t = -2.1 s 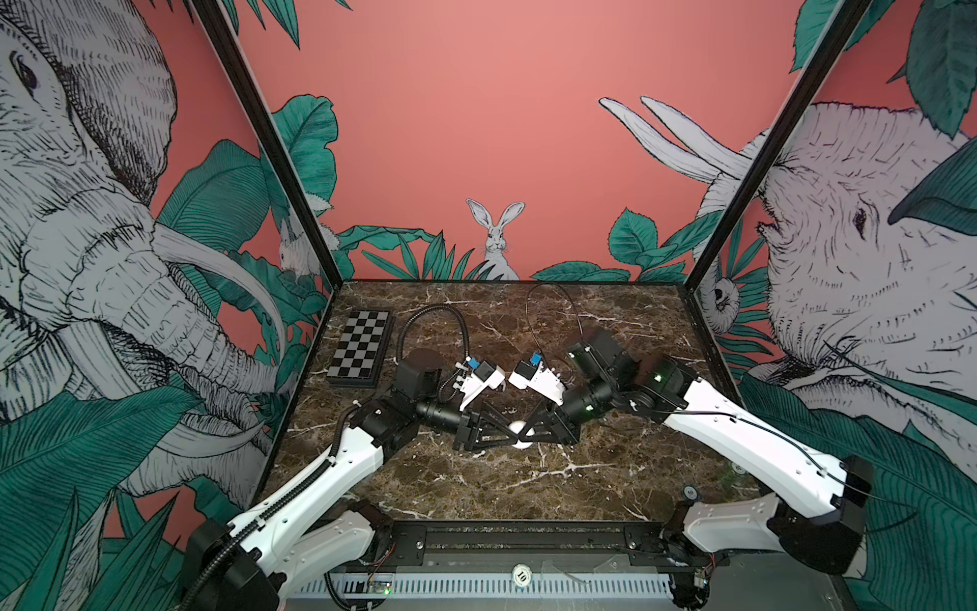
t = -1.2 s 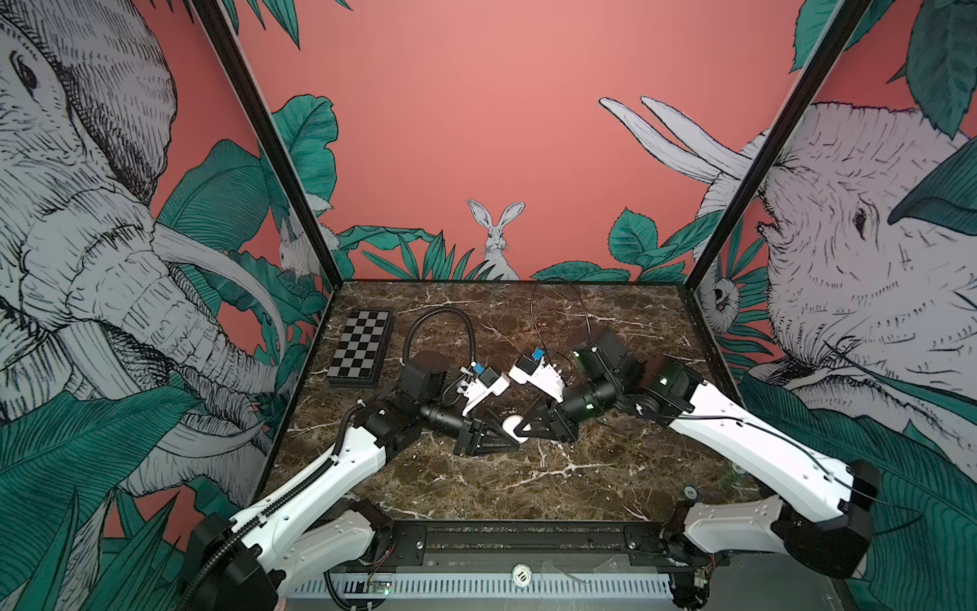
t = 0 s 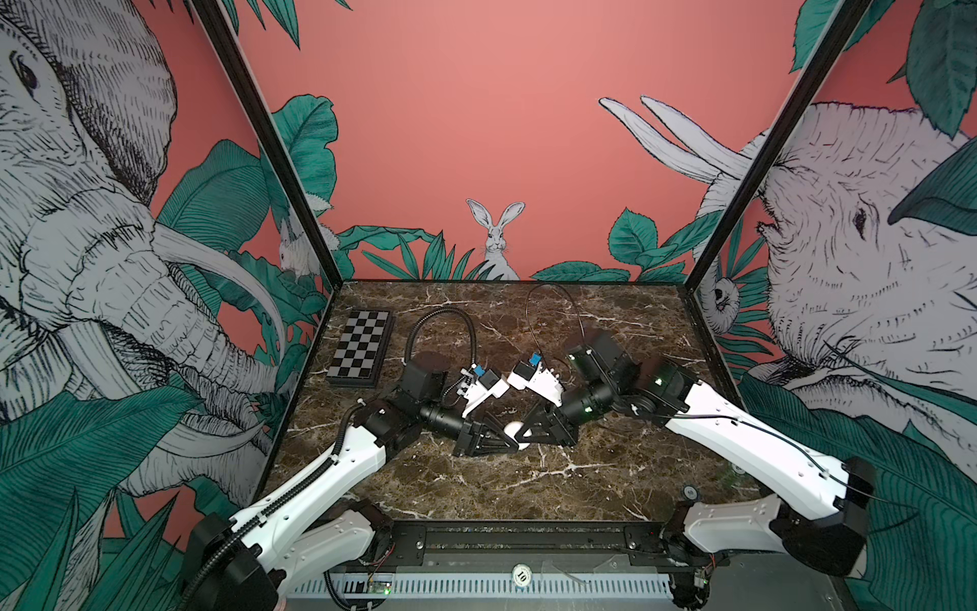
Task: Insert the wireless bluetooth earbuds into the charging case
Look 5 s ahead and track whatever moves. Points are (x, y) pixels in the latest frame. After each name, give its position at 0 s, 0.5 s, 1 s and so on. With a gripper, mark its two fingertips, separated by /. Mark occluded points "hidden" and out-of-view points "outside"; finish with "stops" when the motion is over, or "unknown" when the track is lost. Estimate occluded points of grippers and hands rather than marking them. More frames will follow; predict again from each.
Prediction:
white charging case: (516, 435) (513, 431) (499, 426) (499, 420) (500, 417) (502, 424) stops
robot's left gripper: (518, 443)/(517, 449) (514, 438)/(514, 445) (503, 426)/(504, 436) (501, 413)/(504, 422) (505, 418)/(507, 428) (508, 427)/(509, 437) stops
robot's right gripper: (517, 441)/(519, 433) (523, 442)/(534, 412) (536, 446)/(550, 404) (526, 436)/(541, 392) (516, 440)/(534, 391) (509, 439)/(528, 391) (508, 435)/(528, 387) stops

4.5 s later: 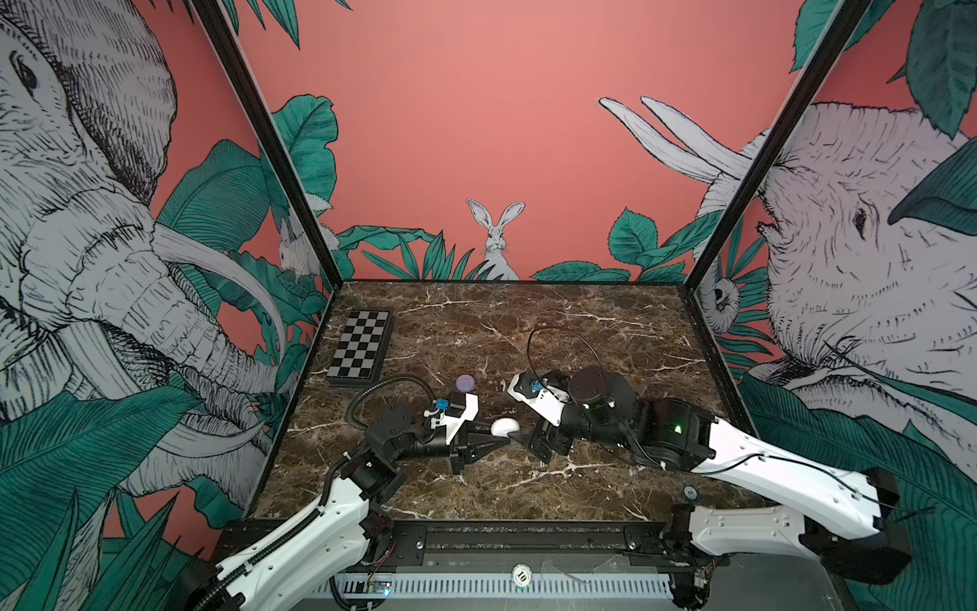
robot's right gripper: (510, 434)/(531, 386) (512, 431)/(534, 383) (513, 428)/(536, 381) (516, 424)/(540, 377) (522, 421)/(547, 373) (511, 437)/(531, 387) (509, 433)/(530, 385) (512, 430)/(534, 381) (534, 398)/(568, 362) (557, 367)/(596, 359) (553, 371)/(588, 372)

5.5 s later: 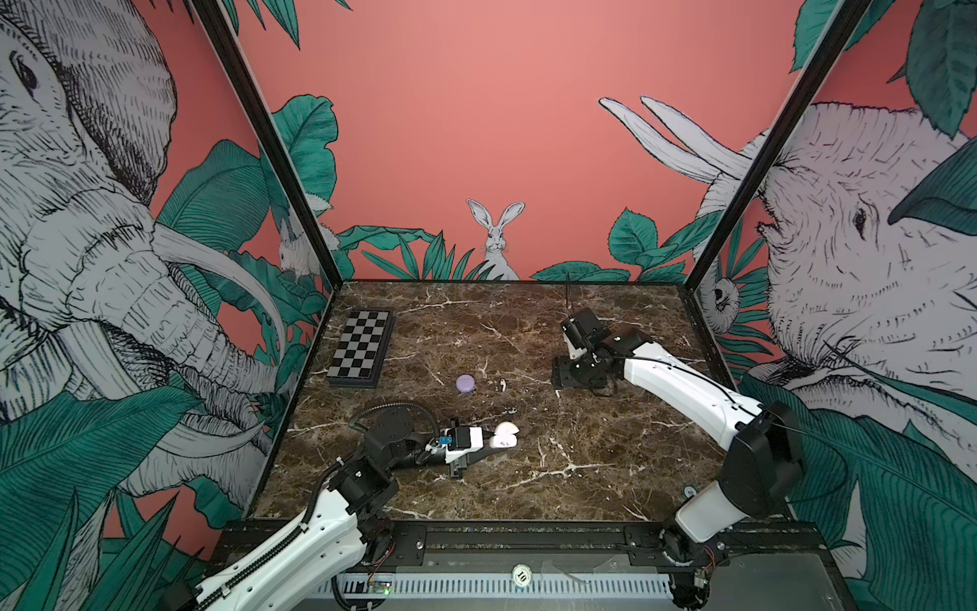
robot's right gripper: (553, 380)/(580, 381) (551, 386)/(572, 386) (549, 388)/(570, 388) (549, 388)/(568, 393) (548, 386)/(566, 391) stops

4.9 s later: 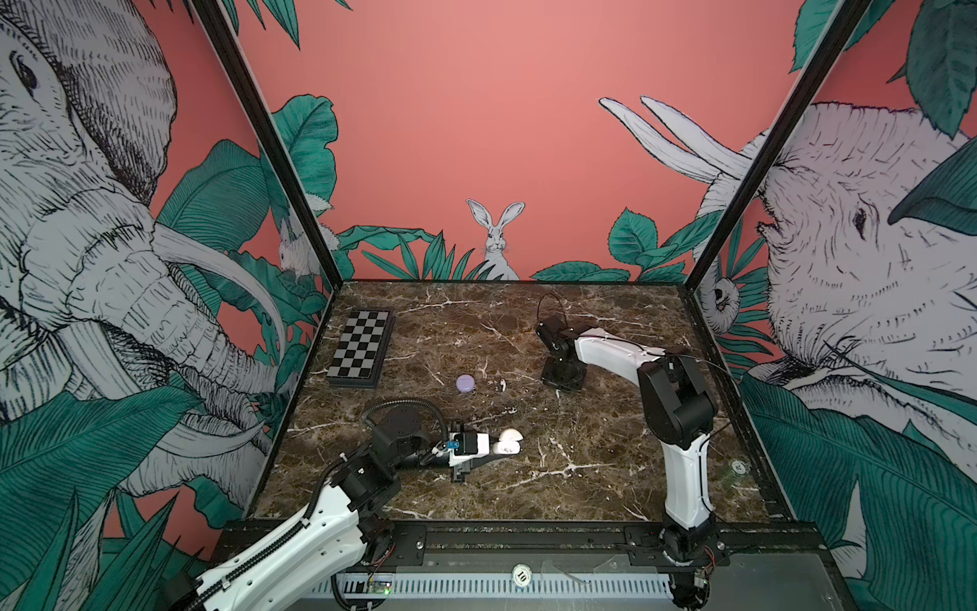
white charging case: (507, 441) (508, 441) (508, 443) (508, 443) (508, 443) (510, 443) (510, 440) (514, 417) (518, 398) (519, 391) (517, 389)
white earbud: (557, 391) (557, 391) (557, 396) (557, 398) (557, 401) (556, 400) (553, 397) (554, 383) (554, 371) (543, 375) (533, 378)
robot's left gripper: (508, 444)/(509, 455) (509, 444)/(509, 455) (509, 444)/(509, 455) (509, 445)/(510, 456) (509, 445)/(510, 456) (510, 445)/(510, 456) (510, 441)/(511, 452) (514, 419)/(517, 429) (521, 401)/(525, 410) (522, 395)/(526, 403) (521, 394)/(525, 402)
robot's right gripper: (555, 389)/(560, 391) (555, 390)/(560, 391) (556, 392)/(560, 393) (556, 395)/(560, 396) (557, 397)/(561, 398) (553, 395)/(557, 396) (550, 391)/(554, 392) (552, 375)/(555, 375) (553, 364)/(555, 365) (539, 369)/(542, 368) (530, 373)/(532, 372)

